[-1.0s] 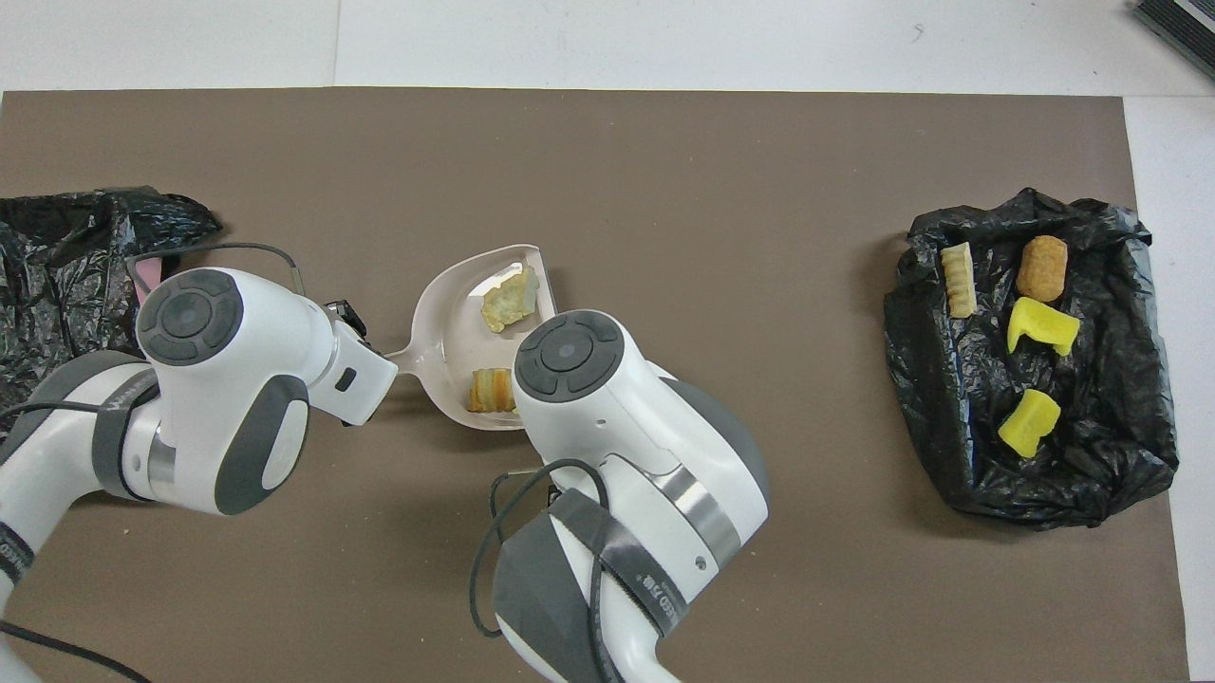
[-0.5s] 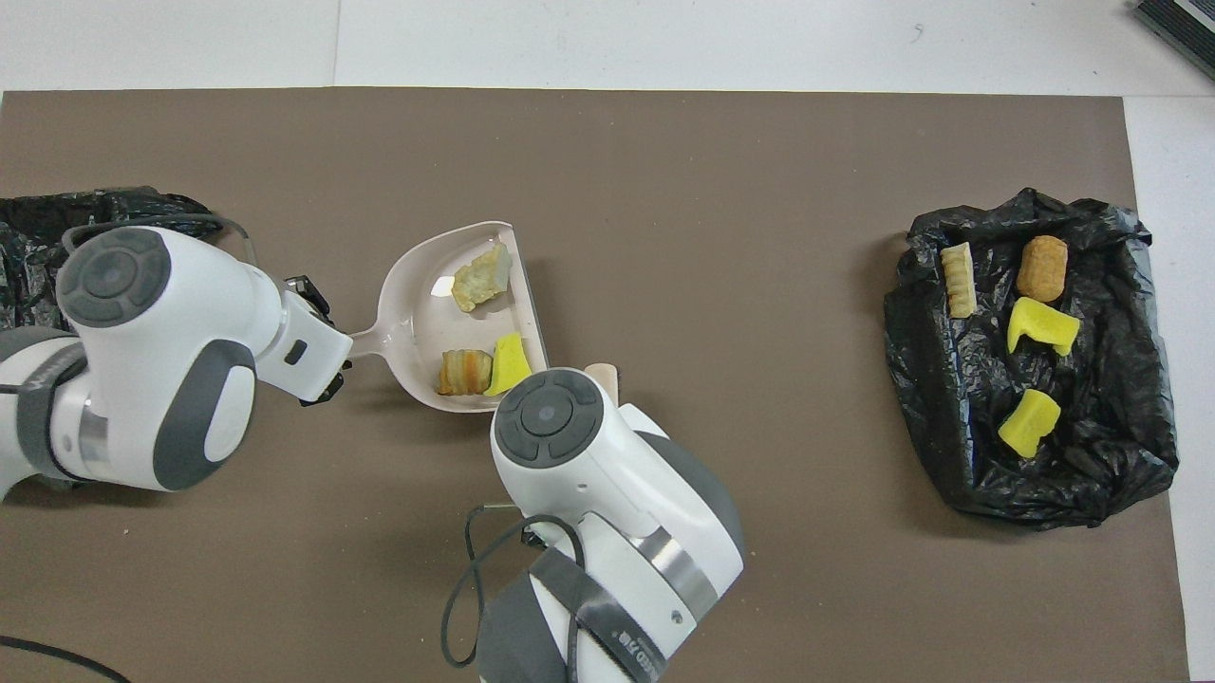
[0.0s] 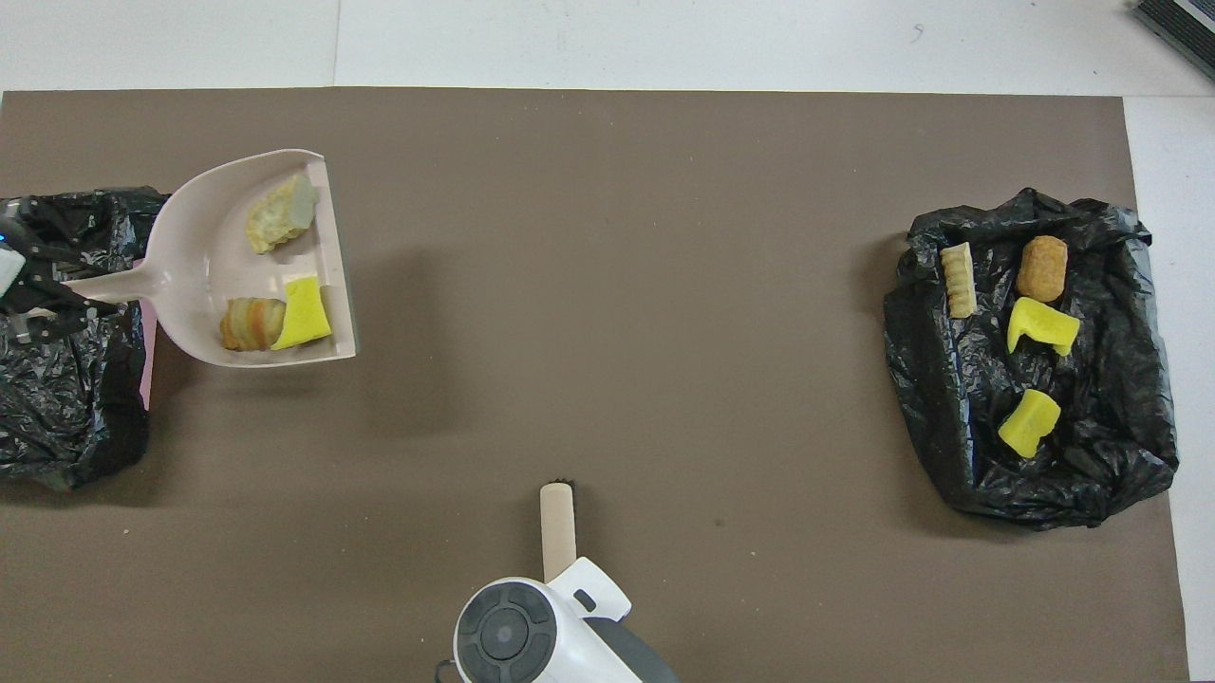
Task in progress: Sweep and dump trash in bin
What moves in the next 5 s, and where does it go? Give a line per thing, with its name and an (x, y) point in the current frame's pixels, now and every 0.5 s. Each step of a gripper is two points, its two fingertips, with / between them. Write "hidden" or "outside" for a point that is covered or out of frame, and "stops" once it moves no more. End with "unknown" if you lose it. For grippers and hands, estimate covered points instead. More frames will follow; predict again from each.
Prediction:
beige dustpan: (239, 264) (166, 258) (34, 277) (9, 283) hidden hidden hidden (173, 283) (237, 281) (319, 279) (466, 288)
pale bread piece: (279, 212) (206, 207) (39, 224) (22, 235) (87, 273) (87, 273) (87, 273) hidden hidden hidden (87, 273)
orange striped pastry: (251, 323) (180, 321) (21, 336) hidden (24, 353) (20, 360) (19, 362) hidden hidden hidden (19, 362)
yellow sponge piece: (302, 313) (229, 309) (57, 327) (23, 330) (80, 334) (81, 335) (82, 336) (82, 336) hidden hidden (82, 336)
robot's left gripper: (96, 305)/(92, 276) outside outside outside outside outside outside outside (132, 366)/(106, 345) (314, 388)/(284, 377) (439, 401)/(409, 395)
robot's right gripper: (574, 666)/(554, 667) (579, 667)/(559, 667) (581, 670)/(561, 671) (590, 669)/(554, 670) (602, 626)/(549, 623) (711, 455)/(637, 435) (867, 361)/(776, 342) (957, 357)/(853, 335) (1058, 354)/(948, 333) (1097, 361)/(984, 341) (1098, 362)/(985, 346)

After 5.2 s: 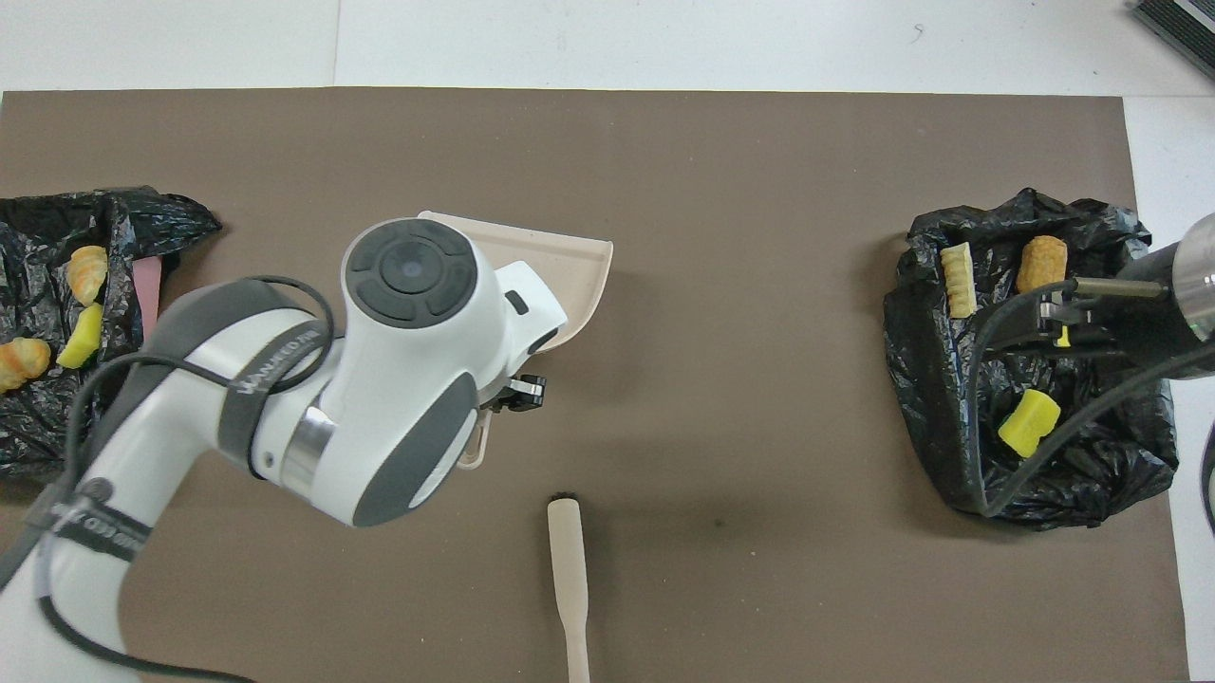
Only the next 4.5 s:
beige dustpan: (522, 292) (563, 307) stops
robot's left gripper: (491, 400)/(462, 396) (572, 395)/(547, 395) (575, 389)/(538, 392) (538, 355)/(465, 360) (424, 304)/(346, 312) (287, 295)/(203, 290) (209, 320)/(113, 311) (160, 342)/(53, 334) (152, 340)/(44, 330) (144, 334)/(34, 324)

